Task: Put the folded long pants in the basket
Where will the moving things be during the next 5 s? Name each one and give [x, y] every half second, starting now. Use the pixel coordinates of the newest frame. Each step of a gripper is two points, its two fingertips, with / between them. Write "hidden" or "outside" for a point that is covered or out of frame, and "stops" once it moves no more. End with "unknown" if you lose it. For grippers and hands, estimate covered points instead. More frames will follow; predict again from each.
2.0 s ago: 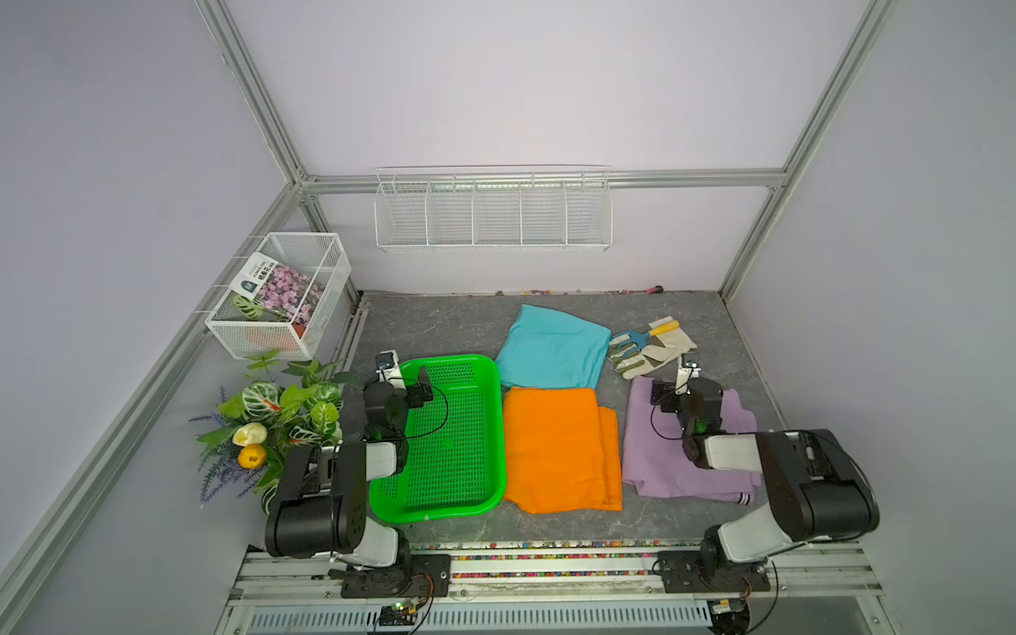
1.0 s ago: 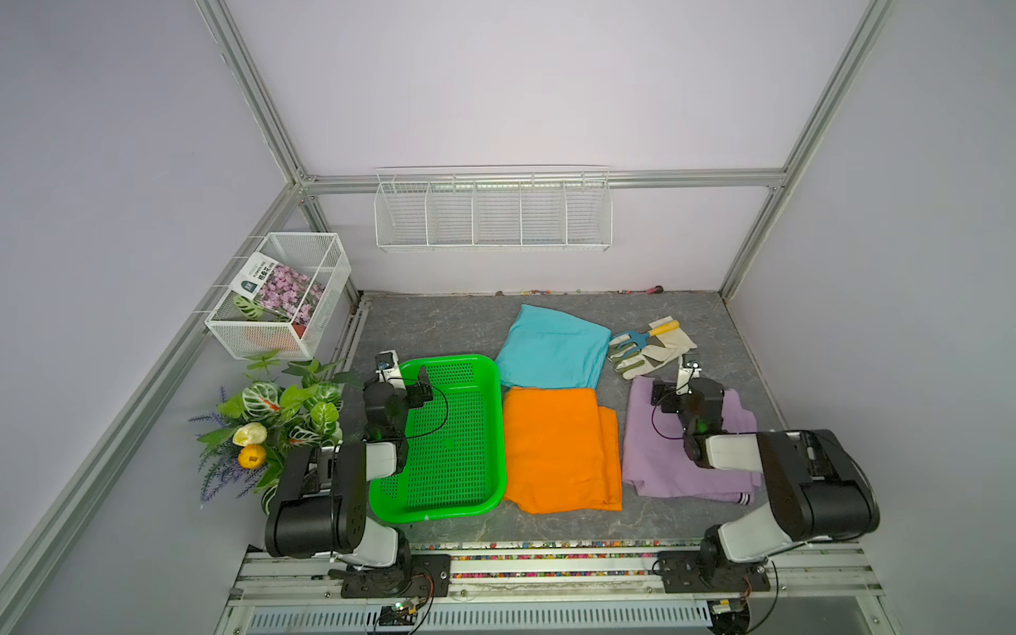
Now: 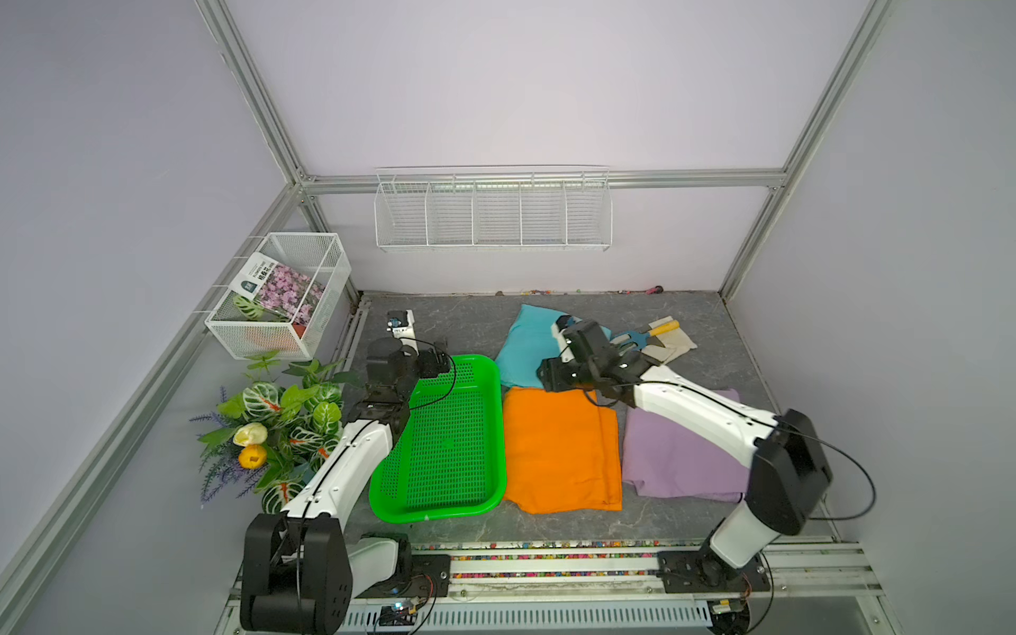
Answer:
green plastic basket: [440, 437] [440, 436] [440, 435] [442, 420] stops
left gripper: [444, 341]/[413, 335] [449, 336]/[417, 332] [449, 335]/[417, 330] [449, 335]/[417, 330] [453, 339]/[423, 332] [488, 347]/[464, 333] [559, 379]/[543, 363] [558, 393]/[544, 378] [554, 390]/[539, 374] stops
right gripper: [538, 376]/[548, 359] [494, 389]/[500, 375] [490, 381]/[492, 375] [490, 368]/[492, 363] [492, 353]/[499, 339] [555, 380]/[563, 362] [593, 440]/[600, 421] [589, 439]/[595, 420] [583, 431]/[590, 415] [592, 428]/[594, 423] [611, 429]/[613, 424]

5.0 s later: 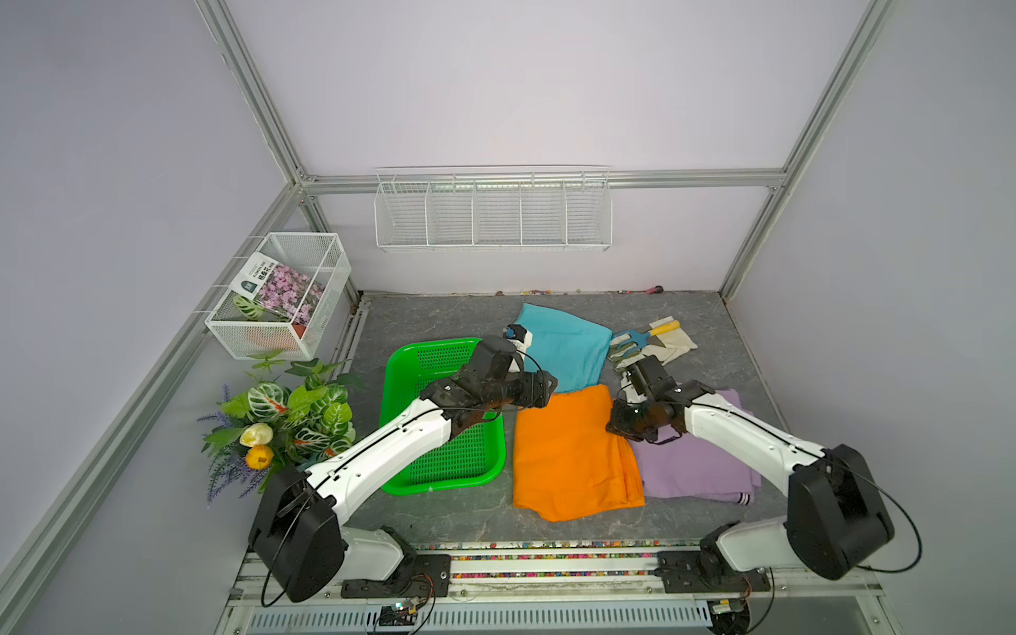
folded orange pants: [575, 454] [591, 456] [591, 456] [591, 455] [591, 454] [595, 454] [589, 441] [553, 410] [490, 391] [461, 399] [442, 407]
left gripper: [557, 383]/[543, 367] [558, 405]/[547, 389] [549, 425]/[546, 410] [550, 431]/[549, 416] [551, 436]/[551, 423] [551, 434]/[551, 428] [555, 414]/[555, 409] [526, 385]/[526, 380] [460, 366]/[460, 362] [441, 365]/[441, 360] [430, 367]/[429, 362]
right gripper: [610, 429]/[611, 424] [627, 434]/[629, 429] [629, 435]/[630, 430] [628, 434]/[629, 429] [627, 433]/[629, 428] [629, 432]/[630, 427] [614, 416]/[615, 411] [571, 386]/[573, 381] [504, 370]/[506, 365] [477, 379]/[479, 375] [461, 389]/[462, 384]

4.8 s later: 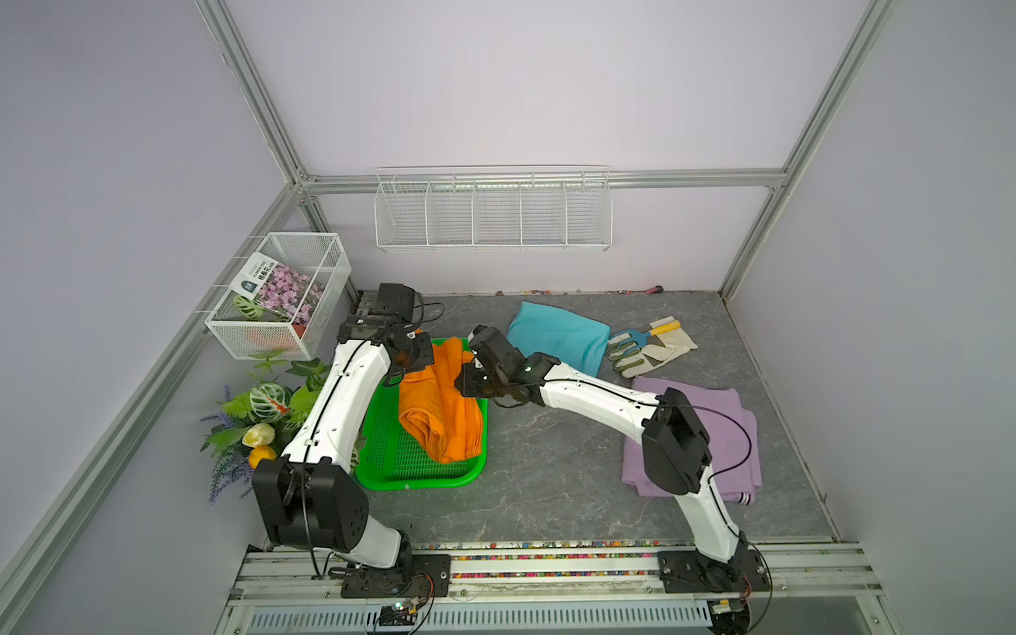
green plastic basket: [427, 411] [435, 413] [440, 414] [442, 413] stops
folded teal pants: [552, 349] [552, 349] [552, 349] [552, 349] [552, 349] [552, 349] [552, 349] [551, 349] [545, 347] [541, 345] [560, 369]
left gripper: [429, 364]/[429, 359] [432, 372]/[430, 369] [434, 369]/[421, 366] [439, 352]/[426, 339] [444, 345]/[432, 330] [467, 347]/[459, 330] [507, 349]/[502, 331] [512, 354]/[509, 337] [511, 356]/[508, 338] [509, 353]/[506, 336] [521, 351]/[518, 334]
right gripper: [459, 386]/[460, 381] [465, 396]/[466, 391] [468, 403]/[470, 398] [463, 398]/[466, 386] [462, 384]/[465, 366] [491, 359]/[497, 340] [570, 362]/[578, 344] [578, 365]/[589, 347] [565, 360]/[576, 345] [567, 363]/[572, 356] [593, 385]/[595, 380]

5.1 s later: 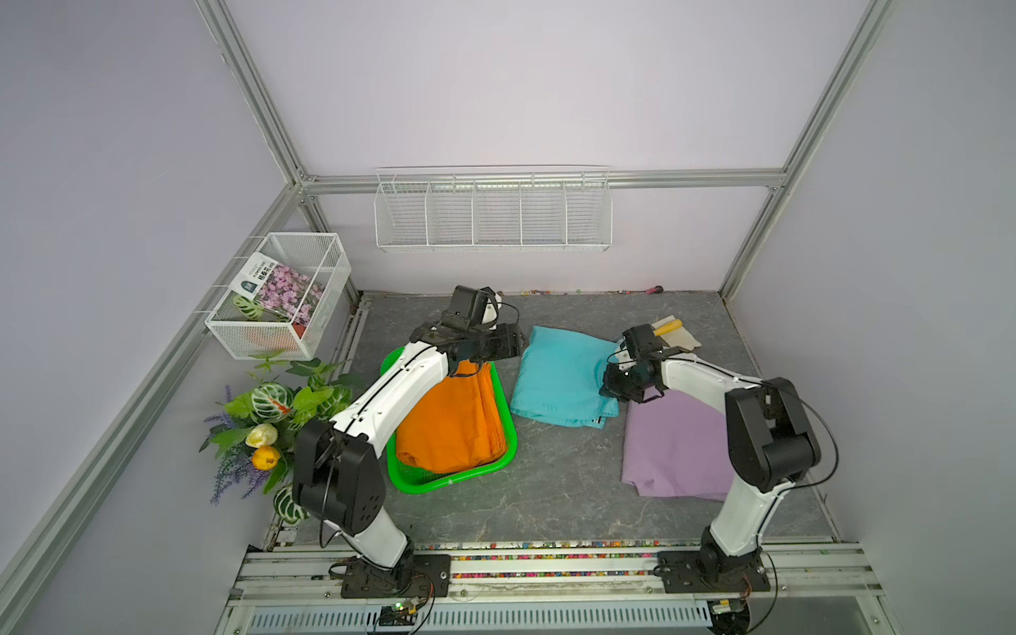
folded teal pants: [567, 378] [573, 394] [573, 394] [573, 394] [573, 394] [573, 394] [573, 394] [567, 392] [570, 382] [571, 369] [544, 350]
left gripper: [525, 351]/[522, 333] [541, 356]/[540, 340] [540, 373]/[540, 357] [541, 383]/[543, 367] [540, 379]/[540, 375] [540, 379]/[540, 375] [540, 379]/[540, 375] [537, 378]/[537, 373] [545, 361]/[545, 356] [547, 345]/[547, 340] [523, 338]/[523, 333]
right gripper: [602, 392]/[603, 387] [610, 408]/[611, 403] [610, 408]/[611, 403] [610, 408]/[611, 403] [610, 408]/[611, 403] [602, 403]/[608, 386] [592, 397]/[600, 380] [591, 397]/[593, 391] [589, 383]/[591, 379] [587, 367]/[588, 362] [554, 346]/[556, 341]

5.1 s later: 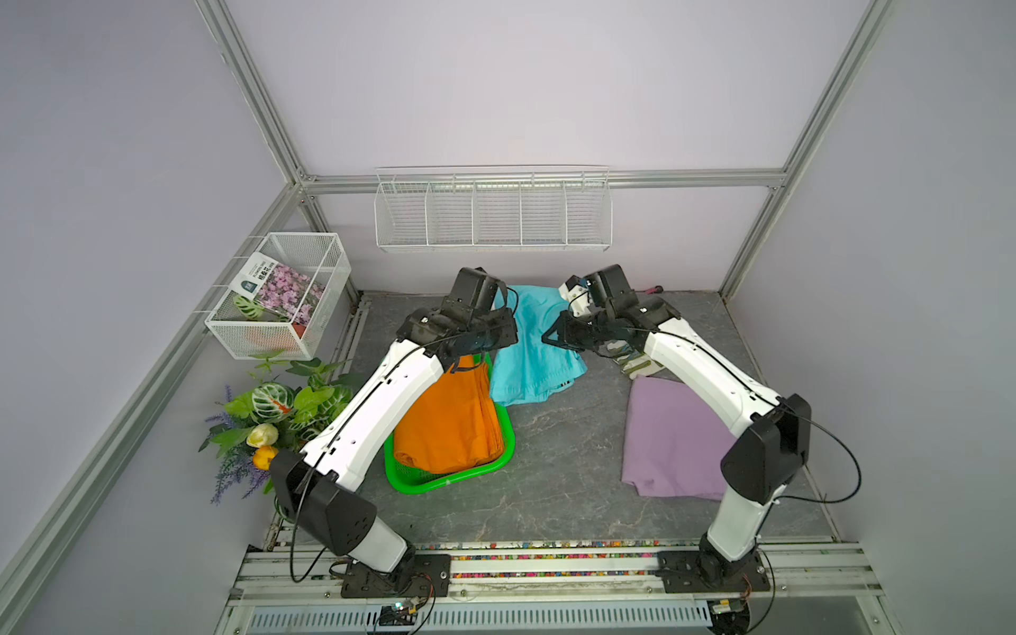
folded teal pants: [533, 344] [479, 366] [457, 392] [459, 404] [456, 406] [455, 401] stops
folded purple pants: [691, 441] [691, 441] [691, 441] [691, 441] [691, 441] [691, 441] [691, 441] [688, 441] [673, 437] [625, 424] [622, 422]
left gripper: [514, 337]/[514, 332] [459, 357]/[459, 352] [440, 379]/[440, 375] [444, 388]/[444, 384] [444, 386]/[436, 377] [453, 365]/[443, 351] [531, 358]/[526, 340] [613, 374]/[612, 359] [604, 395]/[605, 381] [582, 394]/[583, 379] [585, 367]/[586, 352]
right gripper: [543, 340]/[544, 335] [487, 357]/[488, 353] [460, 383]/[462, 378] [469, 397]/[471, 393] [470, 401]/[473, 388] [486, 371]/[493, 353] [573, 352]/[584, 336] [664, 403]/[678, 384] [631, 423]/[642, 404] [587, 410]/[597, 391] [607, 411]/[619, 391]

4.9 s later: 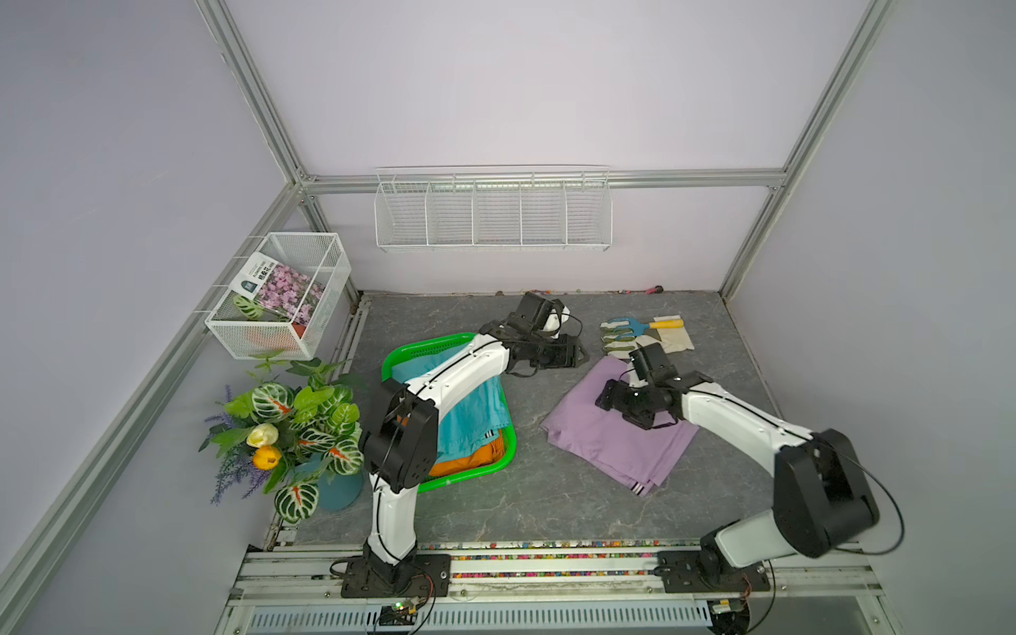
folded purple pants: [622, 422] [622, 422] [621, 422] [615, 418] [611, 415] [626, 417] [628, 419] [629, 420] [625, 414] [602, 376] [541, 351]
left gripper: [584, 364]/[586, 348] [586, 381]/[589, 370] [586, 402]/[590, 389] [584, 403]/[589, 391] [586, 402]/[587, 396] [578, 384]/[583, 373] [587, 397]/[593, 386] [594, 404]/[597, 398] [598, 395]/[599, 390] [588, 365]/[590, 361] [529, 349]/[529, 344]
right gripper: [597, 405]/[608, 386] [648, 433]/[664, 414] [645, 442]/[662, 425] [640, 430]/[658, 417] [640, 438]/[644, 432] [661, 435]/[662, 430] [662, 436]/[664, 432] [661, 437]/[662, 432] [655, 429]/[657, 424] [629, 385]/[630, 380] [565, 351]/[567, 346]

